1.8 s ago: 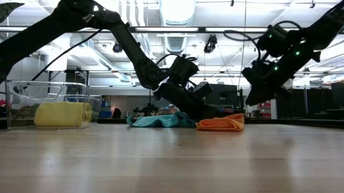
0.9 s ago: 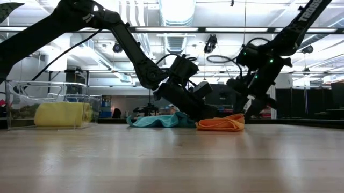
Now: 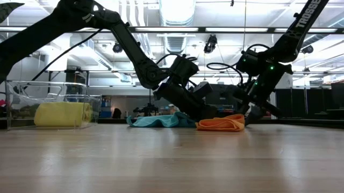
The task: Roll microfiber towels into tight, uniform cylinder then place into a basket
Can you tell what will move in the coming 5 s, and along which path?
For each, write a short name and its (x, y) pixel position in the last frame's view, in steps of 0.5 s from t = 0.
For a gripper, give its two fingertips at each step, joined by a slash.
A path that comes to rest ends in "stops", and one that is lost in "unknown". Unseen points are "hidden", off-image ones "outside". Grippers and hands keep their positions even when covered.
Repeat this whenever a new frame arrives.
orange microfiber towel: (221, 123) (230, 124) (232, 123) (234, 120) (242, 122) (240, 123) (239, 124) (234, 126) (232, 127) stops
robot's left gripper: (216, 126)/(216, 126) (218, 120)/(218, 120) (206, 73)/(206, 73) (190, 78)/(190, 78) (190, 82)/(190, 82) (188, 86)/(188, 86) (184, 93)/(184, 93) (170, 110)/(170, 110) (178, 96)/(178, 96) (206, 110)/(206, 110) (209, 132)/(209, 132)
robot's right gripper: (236, 122)/(243, 126) (240, 124)/(240, 124) (244, 116)/(244, 116) (249, 107)/(249, 107) (266, 116)/(267, 116) (272, 110)/(272, 110) (275, 120)/(275, 120) (271, 120)/(271, 120) (268, 122)/(269, 121) (268, 122)/(268, 121) (264, 122)/(264, 122)

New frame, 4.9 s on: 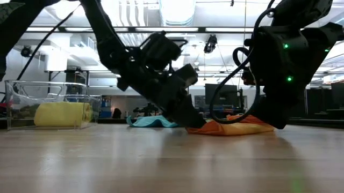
orange microfiber towel: (231, 127) (226, 123) (220, 123) (217, 124) (219, 121) (219, 120) (219, 120) (219, 118) (219, 118) (216, 120) (213, 121)
robot's left gripper: (208, 130)/(208, 130) (198, 137)/(198, 137) (186, 129)/(186, 129) (174, 115)/(174, 115) (173, 123)/(173, 123) (186, 112)/(186, 112) (189, 119)/(189, 119) (205, 90)/(205, 90) (230, 107)/(230, 107) (225, 117)/(225, 117) (224, 123)/(224, 123)
robot's right gripper: (265, 122)/(265, 122) (258, 118)/(258, 118) (260, 113)/(260, 113) (252, 114)/(252, 114) (247, 104)/(247, 104) (242, 103)/(242, 103) (240, 104)/(241, 104) (238, 101)/(239, 101) (238, 101)/(239, 101) (238, 106)/(238, 106) (230, 111)/(230, 111)

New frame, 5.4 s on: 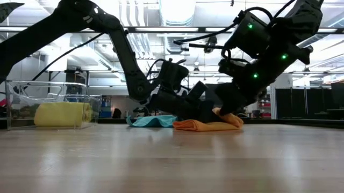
robot's left gripper: (224, 127)/(224, 127) (222, 123)/(222, 123) (210, 111)/(210, 111) (202, 97)/(202, 97) (217, 104)/(217, 104) (214, 114)/(214, 114) (210, 123)/(210, 123) (210, 123)/(210, 123) (211, 121)/(211, 121) (211, 114)/(211, 114) (212, 107)/(212, 107)
robot's right gripper: (221, 114)/(221, 113) (225, 121)/(225, 121) (229, 125)/(229, 124) (228, 124)/(228, 124) (227, 124)/(227, 124) (228, 124)/(228, 124) (222, 119)/(223, 118) (234, 95)/(237, 94) (229, 98)/(230, 98) (225, 120)/(225, 120) (226, 120)/(226, 120)

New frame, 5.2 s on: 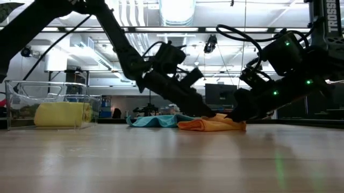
robot's left gripper: (215, 114)/(215, 114) (209, 127)/(209, 127) stops
robot's right gripper: (226, 120)/(226, 120) (226, 119)/(226, 119) (223, 98)/(223, 98) (216, 127)/(216, 127) (213, 99)/(213, 99) (210, 124)/(210, 124) (228, 104)/(228, 104) (239, 120)/(239, 120) (250, 124)/(250, 124) (250, 114)/(252, 115) (243, 120)/(248, 120)

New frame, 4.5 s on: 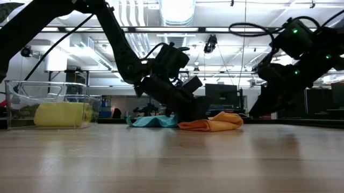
orange microfiber towel: (213, 123) (212, 122) (213, 122) (214, 122) (213, 121) (212, 119) (211, 118) (212, 118) (214, 119) (210, 117) (207, 115)
robot's left gripper: (208, 126)/(208, 126) (208, 126)/(208, 126) (208, 126)/(208, 126) (208, 126)/(208, 126) (203, 123)/(203, 123) (188, 120)/(188, 120) (191, 99)/(191, 99) (215, 111)/(215, 111) (221, 124)/(221, 124) (219, 127)/(219, 127) (208, 123)/(208, 123)
robot's right gripper: (250, 114)/(252, 115) (243, 120)/(248, 120) (239, 124)/(243, 123) (237, 123)/(238, 122) (232, 124)/(232, 124) (235, 110)/(235, 110) (232, 108)/(232, 108) (233, 110)/(233, 110) (231, 112)/(231, 112) (225, 114)/(225, 114) (225, 114)/(225, 114)

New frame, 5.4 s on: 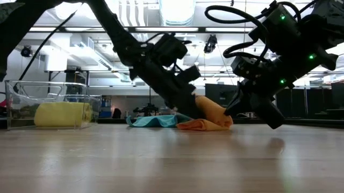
orange microfiber towel: (207, 115) (208, 115) (207, 115) (202, 116) (196, 117) (196, 117) (196, 118) (196, 118) (198, 117) (197, 116) (192, 116)
robot's left gripper: (205, 121)/(205, 121) (196, 114)/(196, 114) (194, 122)/(194, 122) (182, 123)/(182, 123) (178, 127)/(178, 127) (168, 88)/(168, 88) (181, 113)/(181, 113) (192, 128)/(192, 128) (193, 126)/(193, 126) (191, 117)/(191, 117) (177, 116)/(177, 116)
robot's right gripper: (225, 113)/(225, 113) (225, 113)/(225, 113) (225, 113)/(225, 113) (220, 109)/(220, 109) (214, 107)/(214, 107) (216, 112)/(216, 112) (213, 111)/(213, 111) (209, 108)/(209, 108) (203, 107)/(203, 107) stops

